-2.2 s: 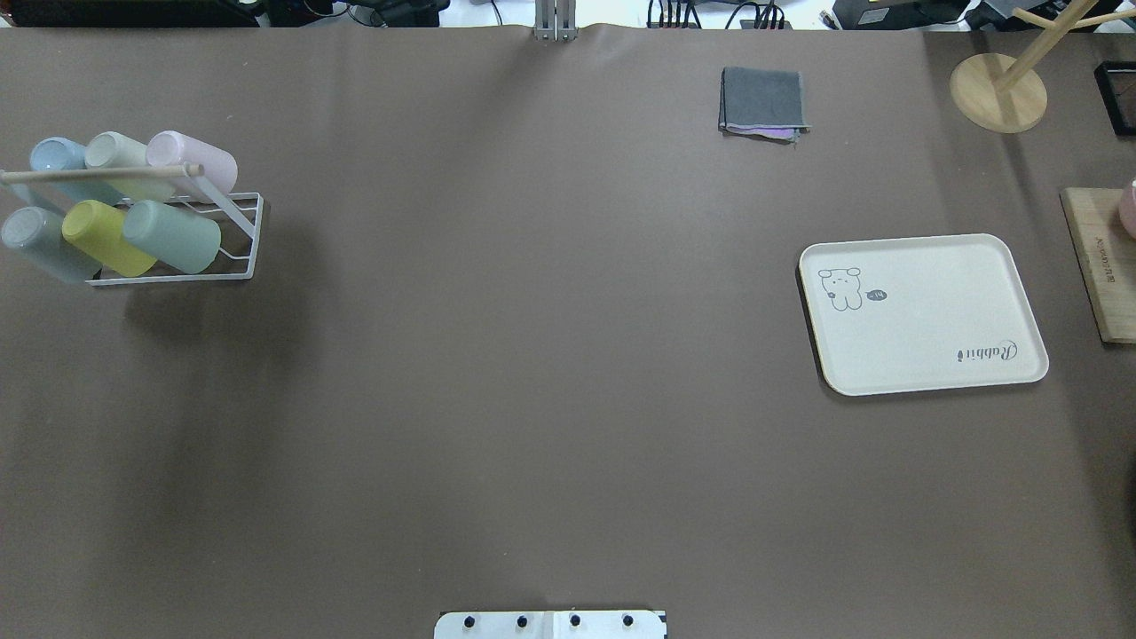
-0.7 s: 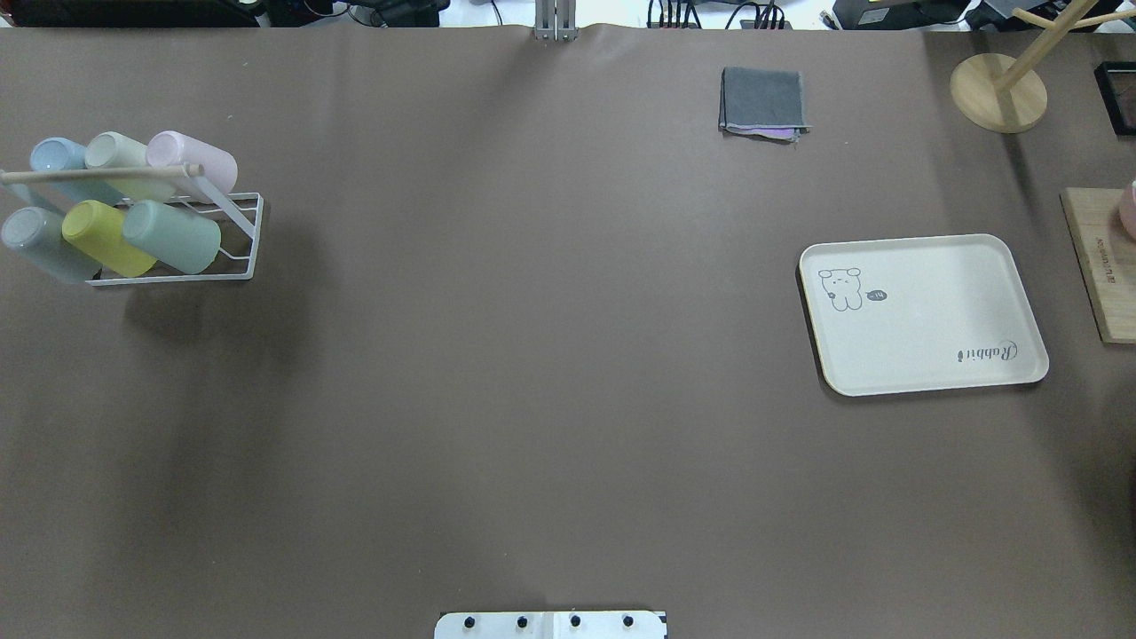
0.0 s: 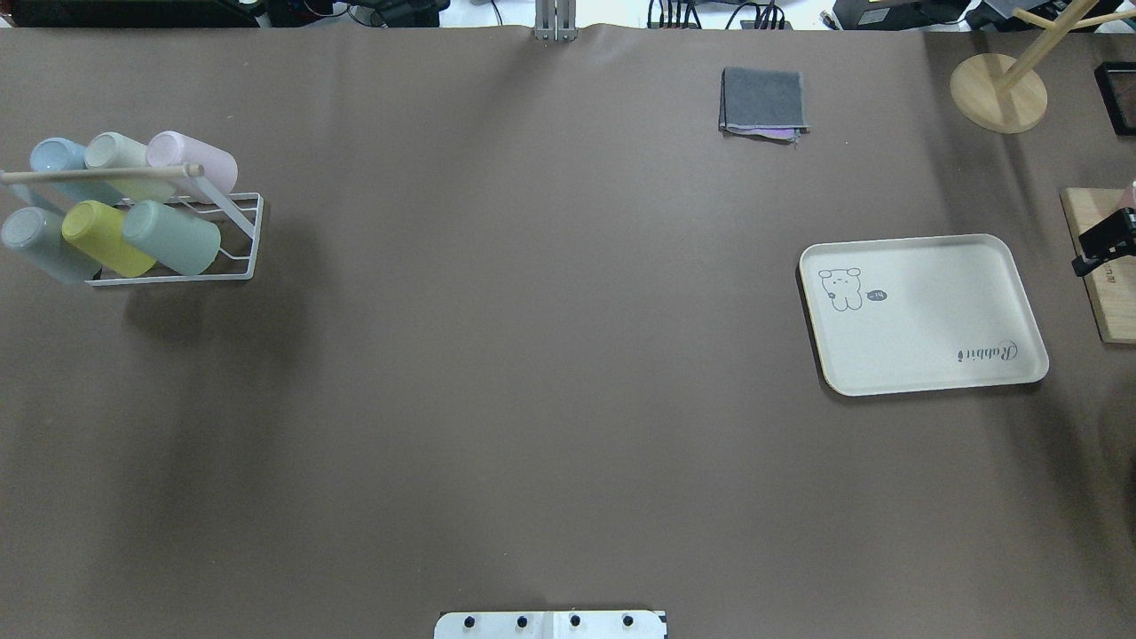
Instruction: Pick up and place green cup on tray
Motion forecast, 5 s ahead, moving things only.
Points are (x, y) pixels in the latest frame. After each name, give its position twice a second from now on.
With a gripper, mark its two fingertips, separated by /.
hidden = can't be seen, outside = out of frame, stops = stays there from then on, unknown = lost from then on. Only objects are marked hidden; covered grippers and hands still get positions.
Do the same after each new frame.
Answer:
robot's left gripper: outside outside outside outside outside outside outside/(30, 234) (73, 193)/(89, 276) (131, 229)/(118, 309) (170, 246)/(127, 311) (208, 262)/(154, 311)
robot's right gripper: (1081, 271)/outside (1028, 290)/(1093, 288) (1025, 303)/(1087, 301) (1022, 312)/(1077, 310) (1012, 317)/(1054, 315) (1010, 321)/(1044, 319) (1018, 322)/(1037, 321) (1023, 327)/(1041, 326) (1029, 327)/(1035, 327) (1029, 326)/(1034, 326) (1032, 311)/(1036, 311)

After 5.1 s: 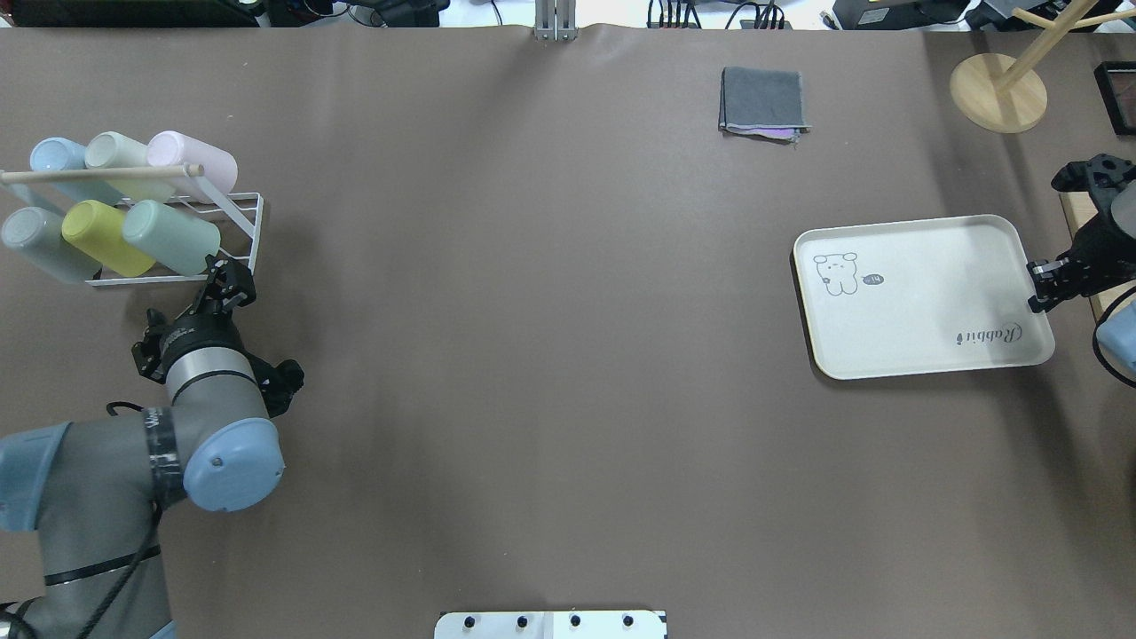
white rabbit tray: (923, 296) (919, 282) (914, 267) (868, 252) (767, 259) (651, 289) (556, 318) (510, 312) (492, 316) (494, 328) (495, 339)
green cup: (172, 236) (172, 236) (172, 236) (172, 236) (172, 235) (169, 234) (165, 233) (165, 231) (158, 225) (146, 216) (135, 206)
robot's left gripper: (213, 263)/(158, 311) (211, 258)/(153, 301) (206, 247)/(143, 285) (209, 242)/(143, 276) (209, 242)/(143, 276) (194, 225)/(130, 261) (198, 222)/(134, 257) (205, 214)/(141, 248) (197, 210)/(139, 241) (190, 207)/(142, 231) (170, 194)/(117, 217)
robot's right gripper: (1034, 308)/(1038, 307) (1037, 295)/(1040, 295) (1038, 282)/(1041, 282) (1007, 268)/(1010, 269) (890, 265)/(893, 266) (763, 299)/(766, 300) (675, 325)/(678, 325) (624, 319)/(628, 320) (600, 347)/(604, 347) (607, 358)/(611, 359) (605, 328)/(652, 336)

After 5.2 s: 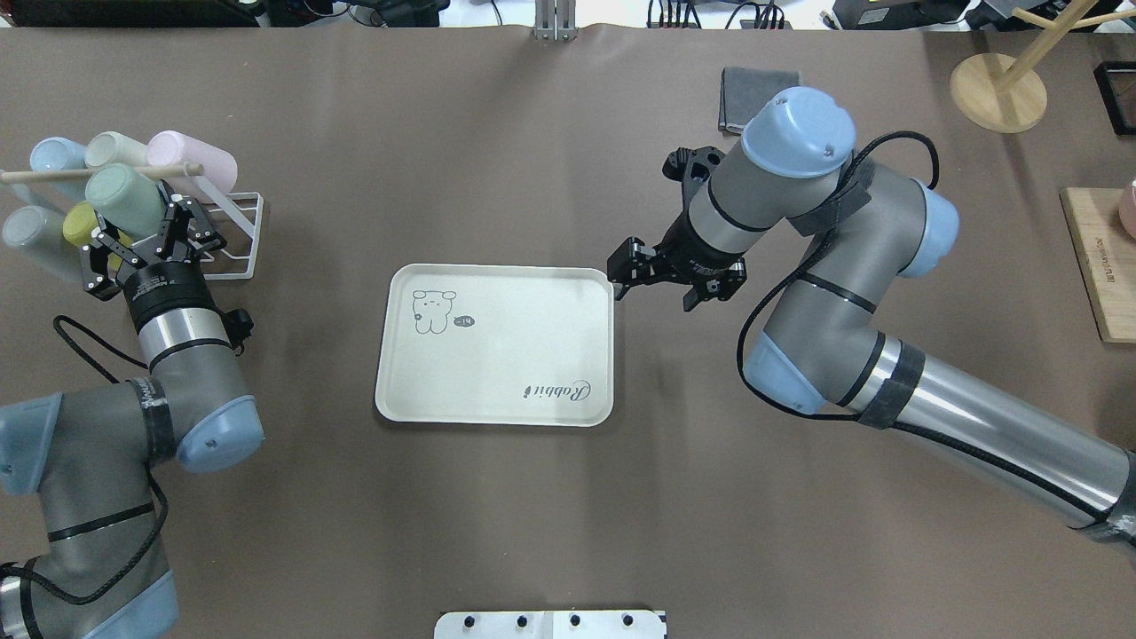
green cup: (130, 202) (107, 170) (135, 135) (262, 128) (388, 145) (459, 184) (493, 236) (497, 265) (501, 293) (505, 301) (508, 308)
robot's left gripper: (162, 186)/(107, 209) (142, 152)/(85, 179) (144, 109)/(97, 145) (278, 88)/(263, 135) (388, 115)/(400, 171) (454, 159)/(475, 211) (489, 227)/(511, 272) (496, 266)/(518, 304) (498, 286)/(521, 320) (502, 292)/(524, 328) (505, 295)/(525, 333)
robot's right gripper: (621, 297)/(681, 306) (724, 271)/(784, 274) (868, 249)/(927, 239) (1015, 233)/(1080, 225) (1115, 255)/outside outside outside outside outside stops

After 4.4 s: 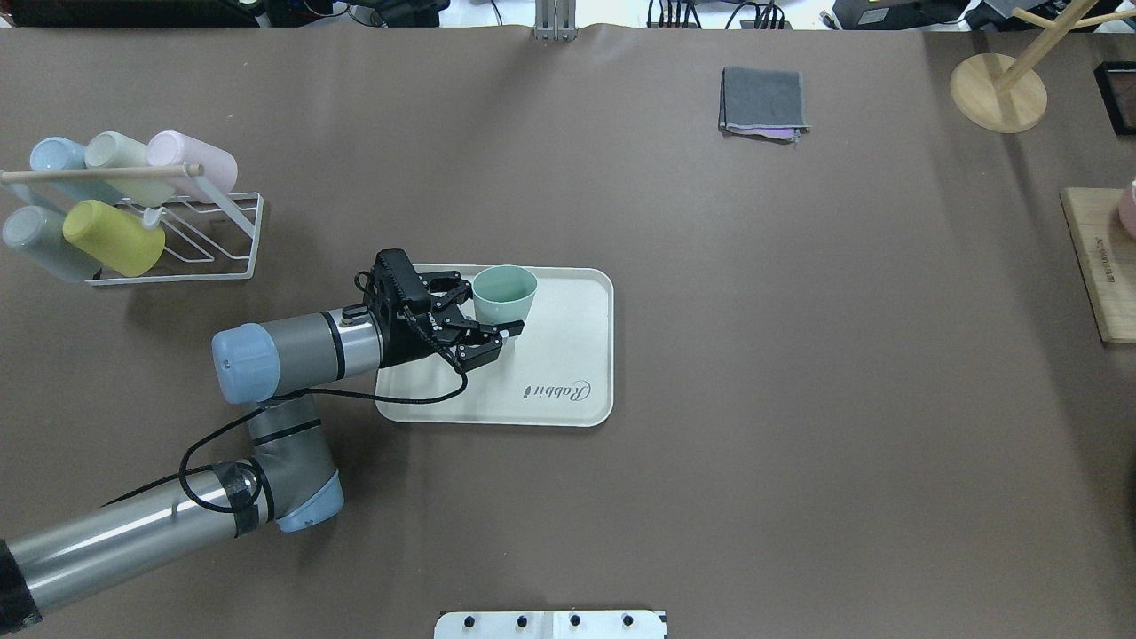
green cup: (504, 300) (509, 306) (501, 314) (492, 321) stops
robot's left gripper: (500, 292)/(522, 327) (505, 294)/(525, 333) (498, 289)/(524, 342) (486, 285)/(512, 342) (475, 197)/(512, 255) (338, 50)/(397, 98) (116, 22)/(193, 58) outside outside outside outside

